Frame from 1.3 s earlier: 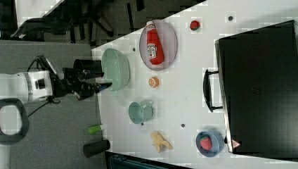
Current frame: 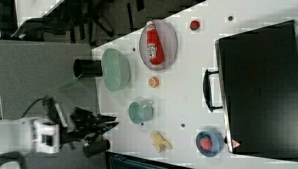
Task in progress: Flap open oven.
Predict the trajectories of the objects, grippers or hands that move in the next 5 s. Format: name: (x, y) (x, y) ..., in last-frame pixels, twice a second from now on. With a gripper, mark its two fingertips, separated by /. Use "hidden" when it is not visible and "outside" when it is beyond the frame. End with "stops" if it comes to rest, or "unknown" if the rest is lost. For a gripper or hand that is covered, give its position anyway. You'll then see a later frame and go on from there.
oven door with black handle: (219, 91) (219, 91) (219, 91) (219, 91) (219, 91) (218, 91) (215, 90) (211, 90) stops
robot gripper: (116, 118)/(118, 123) (143, 111)/(146, 115) (168, 101)/(171, 104) (187, 97)/(188, 100) (207, 93)/(205, 95) (217, 90)/(213, 92) (210, 90)/(207, 91) (204, 89)/(201, 90) (200, 89)/(198, 91) (202, 92)/(200, 93) (202, 94)/(200, 95)

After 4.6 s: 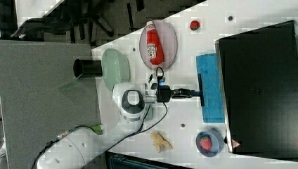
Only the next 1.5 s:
robot gripper: (202, 93)/(200, 94) (202, 95)/(199, 95) (176, 85)/(175, 87) (156, 77)/(156, 81)

